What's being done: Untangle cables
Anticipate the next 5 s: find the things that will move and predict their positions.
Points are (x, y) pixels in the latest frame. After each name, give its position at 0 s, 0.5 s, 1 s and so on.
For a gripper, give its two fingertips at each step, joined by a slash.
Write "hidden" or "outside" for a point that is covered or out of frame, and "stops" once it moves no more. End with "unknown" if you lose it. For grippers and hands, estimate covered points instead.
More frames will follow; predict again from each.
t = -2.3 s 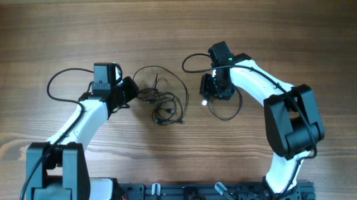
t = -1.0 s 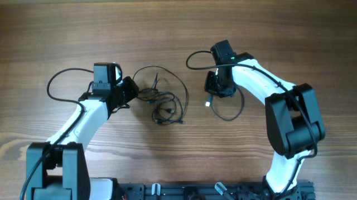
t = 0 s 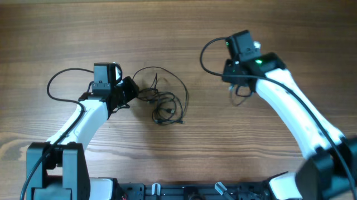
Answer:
short black USB cable: (243, 89) (304, 61) (329, 75) (322, 68) (317, 62) stops
robot's right gripper: (236, 74)/(236, 74) (298, 45)/(298, 45) (336, 57)/(336, 57) (308, 68)/(323, 77) (300, 70)/(325, 84) (260, 59)/(284, 73) (215, 83)/(223, 84) (187, 98)/(196, 100) (168, 111)/(176, 112) (159, 112)/(167, 113) (151, 103)/(163, 105)

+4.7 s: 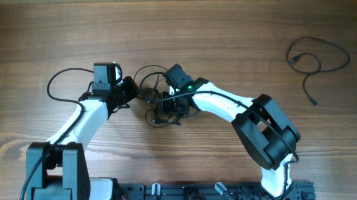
tangled black cable bundle: (162, 99) (161, 98) (161, 96) (165, 93) (175, 87) (184, 85) (183, 81) (177, 79) (173, 80) (169, 81) (169, 83)
robot's left gripper: (137, 88)/(137, 88) (137, 88)/(137, 88) (137, 88)/(137, 87) (129, 87)/(129, 87) (104, 94)/(104, 94) (96, 99)/(96, 99) (98, 98)/(98, 98) (117, 90)/(118, 89) (129, 88)/(131, 87) (128, 89)/(131, 86) (122, 94)/(137, 80)
robot's right gripper: (158, 111)/(166, 112) (153, 97)/(162, 99) (151, 99)/(158, 99) (159, 102)/(159, 102) (219, 78)/(219, 78) (294, 74)/(294, 74) (262, 69)/(262, 69) (223, 70)/(223, 70) (179, 82)/(179, 82) (171, 90)/(176, 91) (162, 88)/(175, 89)

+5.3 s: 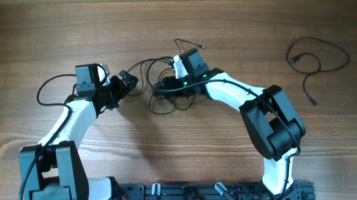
tangled black cable bundle: (168, 84) (168, 85) (167, 86) (167, 86) (167, 86) (163, 89) (158, 96) (158, 101) (159, 106) (157, 106) (153, 101)
robot's left gripper: (122, 95)/(137, 79) (122, 95)/(137, 79) (122, 95)/(137, 79) (122, 95)/(137, 79) (122, 95)/(137, 79) (122, 95)/(137, 80) (121, 95)/(136, 80) (123, 94)/(135, 83) (141, 115)/(155, 106) (154, 107)/(154, 107) (131, 60)/(131, 60)
robot's right gripper: (156, 92)/(168, 92) (154, 79)/(173, 76) (164, 75)/(181, 74) (169, 75)/(181, 75) (173, 77)/(181, 78) (170, 82)/(171, 82) (156, 93)/(156, 93) (169, 106)/(169, 106) (177, 109)/(177, 109) stops

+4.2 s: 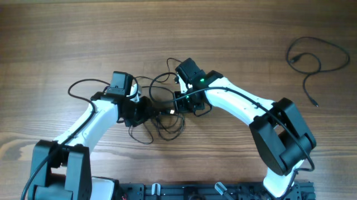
tangled black cable bundle: (159, 108) (155, 104) (152, 100) (150, 97) (151, 97) (151, 97) stops
robot's left gripper: (149, 118)/(158, 114) (146, 79)/(146, 79) (124, 71)/(124, 71) (119, 90)/(131, 83) (132, 98)/(143, 93) (136, 101)/(149, 96) (144, 103)/(155, 99) (142, 101)/(154, 98) (146, 103)/(156, 100) (149, 104)/(153, 102) (149, 102)/(149, 102)
robot's right gripper: (177, 110)/(177, 110) (177, 110)/(177, 110) (174, 107)/(174, 107) (175, 102)/(175, 102) (175, 101)/(175, 101) (175, 101)/(175, 101) (171, 102)/(180, 101) (164, 99)/(170, 98) (164, 100)/(170, 100) (166, 99)/(170, 99) (168, 99)/(168, 99)

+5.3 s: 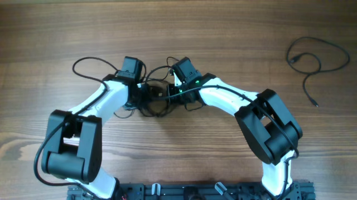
tangled black cable bundle: (153, 97) (154, 94) (155, 92) (156, 90) (157, 90) (157, 91) (156, 90) (156, 90) (155, 90) stops
robot's left gripper: (144, 102)/(144, 102) (135, 103)/(135, 103) (117, 85)/(117, 85) (118, 88)/(118, 88) (120, 92)/(120, 92) (129, 93)/(129, 93) (128, 93)/(128, 93) (128, 93)/(128, 93) (128, 92)/(128, 92) (120, 93)/(120, 92) (113, 94)/(113, 94)
robot's right gripper: (168, 99)/(168, 99) (172, 98)/(172, 98) (184, 90)/(184, 90) (185, 90)/(185, 90) (178, 92)/(185, 92) (173, 94)/(183, 95) (172, 93)/(183, 93) (174, 88)/(185, 88) (169, 91)/(179, 90) (176, 89)/(176, 89) (175, 84)/(185, 84)

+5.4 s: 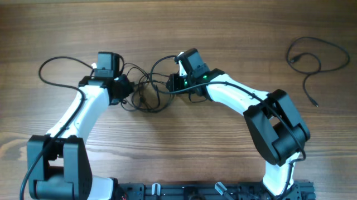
tangled black cable bundle: (154, 89) (154, 89) (155, 89) (155, 90) (159, 87) (162, 81) (160, 83) stops
robot's left gripper: (124, 91)/(124, 91) (129, 90)/(129, 90) (129, 90)/(129, 90) (130, 92)/(130, 92) (122, 98)/(123, 98) (102, 94)/(102, 94) (102, 91)/(102, 91) (111, 94)/(111, 94) (123, 90)/(123, 90) (131, 92)/(153, 84) (131, 80)/(150, 71)
robot's right gripper: (167, 86)/(176, 86) (169, 86)/(175, 86) (168, 82)/(176, 82) (162, 84)/(167, 83) (172, 85)/(173, 85) (181, 82)/(181, 82) (182, 81)/(184, 81) (160, 87)/(168, 85) (157, 84)/(169, 82) (160, 83)/(173, 81) (159, 84)/(175, 84)

